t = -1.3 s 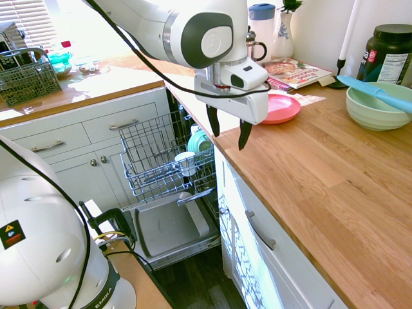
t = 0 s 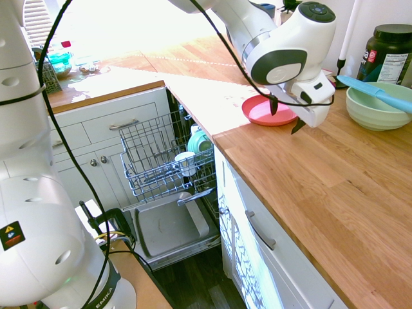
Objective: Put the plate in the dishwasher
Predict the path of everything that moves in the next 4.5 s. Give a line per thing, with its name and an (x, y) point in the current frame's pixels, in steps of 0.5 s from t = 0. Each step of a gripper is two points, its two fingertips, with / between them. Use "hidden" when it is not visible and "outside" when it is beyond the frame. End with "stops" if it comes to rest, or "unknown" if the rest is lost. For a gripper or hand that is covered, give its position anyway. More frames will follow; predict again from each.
pink plastic plate: (270, 110) (265, 109) (259, 107) (250, 101) (231, 73) (165, 80) (159, 102) (167, 121) (166, 136) (164, 142)
robot gripper: (273, 116)/(292, 134) (272, 115)/(285, 128) (272, 115)/(278, 123) (268, 106)/(270, 110) (250, 66)/(253, 69) (177, 63)/(180, 64) (161, 84)/(163, 84) (164, 104)/(167, 102) (161, 118)/(165, 117) (155, 124)/(163, 123)

